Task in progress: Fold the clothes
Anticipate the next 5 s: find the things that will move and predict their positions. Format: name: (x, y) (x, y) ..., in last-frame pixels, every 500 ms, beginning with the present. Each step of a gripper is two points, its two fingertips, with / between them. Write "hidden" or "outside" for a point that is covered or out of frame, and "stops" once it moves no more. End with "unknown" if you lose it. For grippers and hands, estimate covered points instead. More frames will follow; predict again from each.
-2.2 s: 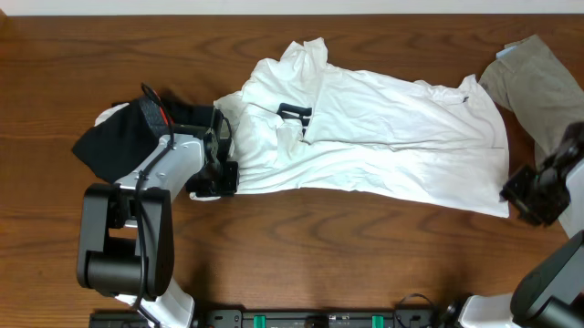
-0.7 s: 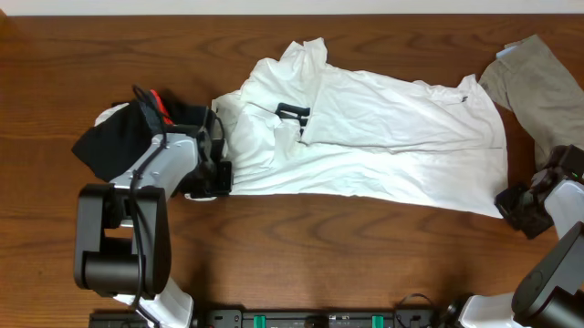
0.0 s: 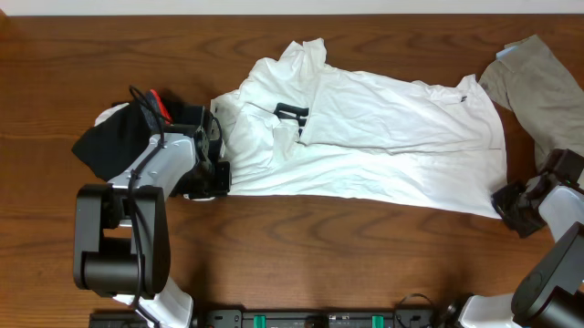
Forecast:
white t-shirt: (360, 136) (360, 139) (361, 141) (362, 142) (362, 142) (365, 148) (372, 157) (379, 167) (379, 167) (351, 180) (351, 180)
robot's left gripper: (211, 195)/(225, 194) (211, 196)/(225, 195) (209, 202)/(225, 201) (200, 168)/(220, 167) (216, 182)/(233, 181) (224, 207)/(232, 207) (213, 221)/(221, 221) (223, 190)/(235, 190) (233, 214)/(240, 214) (209, 249)/(213, 249) (206, 173)/(236, 172)
robot's right gripper: (501, 210)/(504, 215) (518, 202)/(518, 202) (520, 209)/(526, 216) (509, 186)/(514, 192) (468, 200)/(469, 201) (492, 217)/(492, 217) (505, 233)/(507, 234) (491, 186)/(506, 202) (482, 186)/(498, 203) (478, 187)/(495, 202) (485, 128)/(500, 142)

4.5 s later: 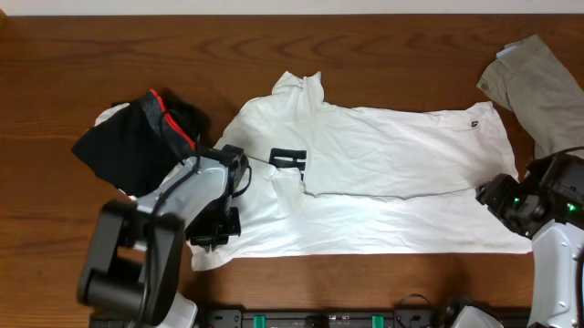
robot's left gripper: (209, 249)/(213, 249) (206, 173)/(236, 172) (218, 156)/(250, 158) (218, 156)/(251, 158) (219, 152)/(252, 154) (220, 150)/(252, 152) (220, 150)/(252, 153) (219, 152)/(252, 154) (230, 149)/(263, 156) (269, 85)/(297, 94) (312, 85)/(335, 96)
robot's right gripper: (478, 187)/(495, 202) (485, 128)/(500, 142) (478, 90)/(501, 106) (481, 97)/(495, 105) (483, 109)/(483, 109) (515, 92)/(515, 92) (509, 145)/(509, 145) (510, 185)/(511, 186) (499, 174)/(513, 180) (456, 141)/(468, 150) (455, 144)/(468, 152)

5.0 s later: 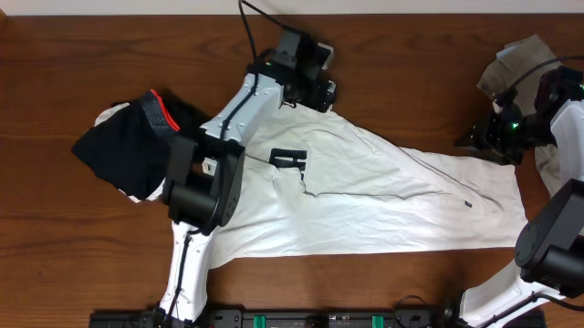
robot's left gripper: (312, 85)/(335, 96) (313, 85)/(325, 90) (313, 94)/(314, 94) (294, 96)/(295, 96) (286, 144)/(300, 150) (299, 110)/(316, 121) (303, 109)/(319, 121) (306, 113)/(308, 114) (281, 106)/(282, 106) (254, 144)/(255, 144) (244, 167)/(245, 167)

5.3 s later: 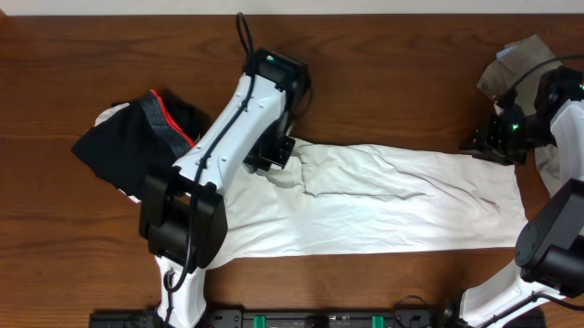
robot's left gripper: (258, 174)/(259, 174) (264, 190)/(265, 191) (245, 192)/(246, 193) (244, 192)/(245, 192) (240, 189)/(241, 190) (218, 178)/(220, 178) (220, 200)/(222, 201) (213, 206)/(230, 210) (205, 204)/(235, 211) (198, 202)/(239, 211) (212, 203)/(227, 207)
robot's right gripper: (460, 147)/(471, 154) (459, 147)/(472, 154) (481, 161)/(503, 173) (477, 204)/(494, 221) (487, 205)/(487, 205) (516, 175)/(516, 175) (523, 179)/(524, 180) (518, 174)/(529, 186) stops

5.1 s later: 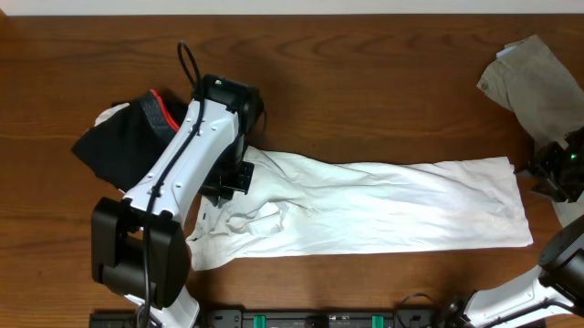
white t-shirt: (354, 205) (354, 205) (354, 205) (354, 205) (354, 205) (392, 196) (370, 197) (343, 200) (332, 200) stops
robot's left gripper: (218, 204)/(220, 205) (171, 158)/(209, 156) (127, 161)/(180, 149) (127, 161)/(183, 147) stops
robot's right gripper: (517, 171)/(532, 187) (525, 163)/(548, 182) (503, 180)/(525, 196) (503, 192)/(518, 202) (501, 201)/(501, 201) (556, 162)/(556, 162) (484, 149)/(484, 149) (376, 171)/(376, 171) (320, 190)/(334, 186) (363, 168)/(364, 168) (341, 206)/(341, 206)

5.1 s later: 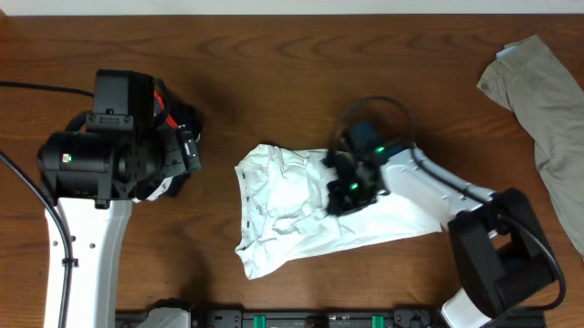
white t-shirt: (330, 200) (330, 200) (330, 200) (331, 200) (330, 202) (312, 207) (282, 197) (308, 203) (312, 204) (316, 204) (318, 204)
robot's left gripper: (131, 161)/(187, 149) (145, 172)/(198, 160) (213, 216)/(252, 203) (245, 208)/(279, 200) (273, 216)/(280, 215) (250, 212)/(251, 211) (254, 173)/(255, 173) (323, 194)/(324, 194) (340, 195)/(362, 202) (347, 193)/(369, 200) (342, 194)/(365, 201)
robot's right gripper: (325, 214)/(325, 214) (330, 188)/(339, 184) (401, 166)/(422, 170) (402, 166)/(422, 170) (403, 167)/(422, 171) (403, 168)/(422, 171) (404, 167)/(421, 170) (404, 168)/(421, 171) (404, 168)/(421, 171) (403, 168)/(422, 171) (374, 190)/(374, 190)

